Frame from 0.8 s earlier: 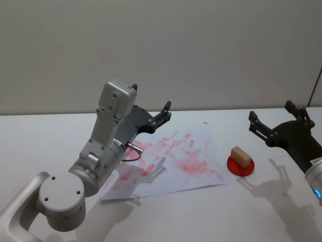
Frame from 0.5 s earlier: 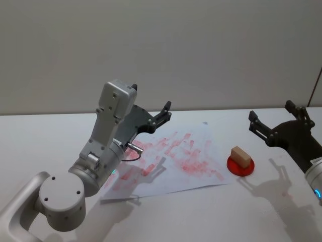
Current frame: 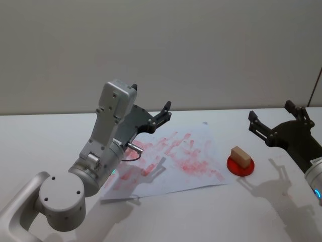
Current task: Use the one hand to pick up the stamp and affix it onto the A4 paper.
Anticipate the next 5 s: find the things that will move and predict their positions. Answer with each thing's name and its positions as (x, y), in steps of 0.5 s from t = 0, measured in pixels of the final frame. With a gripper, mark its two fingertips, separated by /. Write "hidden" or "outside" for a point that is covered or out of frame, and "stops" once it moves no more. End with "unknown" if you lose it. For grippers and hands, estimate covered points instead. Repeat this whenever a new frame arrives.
wooden block stamp: (241, 157) (241, 157) (241, 157) (241, 157) (241, 157) (241, 157) (241, 157) (241, 157) (241, 157) (237, 158) (234, 152)
robot's right gripper: (251, 116)/(285, 105) (251, 116)/(285, 105) (250, 118)/(283, 107) (251, 129)/(284, 118) (246, 142)/(277, 132) (231, 149)/(259, 137) (224, 153)/(251, 142) (222, 157)/(248, 145) (223, 159)/(244, 149) (229, 157)/(238, 152) (230, 153)/(236, 150)

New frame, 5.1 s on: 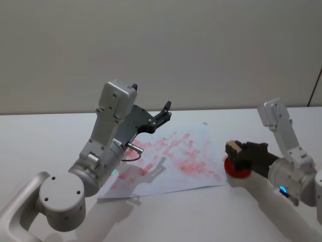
wooden block stamp: (234, 151) (212, 125) (190, 133) (176, 152) (174, 161) (174, 159) (178, 133) (203, 115) (226, 122) (238, 138) (238, 146)
robot's right gripper: (229, 149)/(235, 146) (206, 123)/(212, 119) (176, 125)/(182, 121) (168, 152)/(173, 148) (169, 163)/(173, 159) (170, 163)/(174, 159) (172, 133)/(176, 129) (197, 105)/(202, 102) (227, 120)/(233, 117) (235, 139)/(241, 137) (237, 148)/(243, 146)

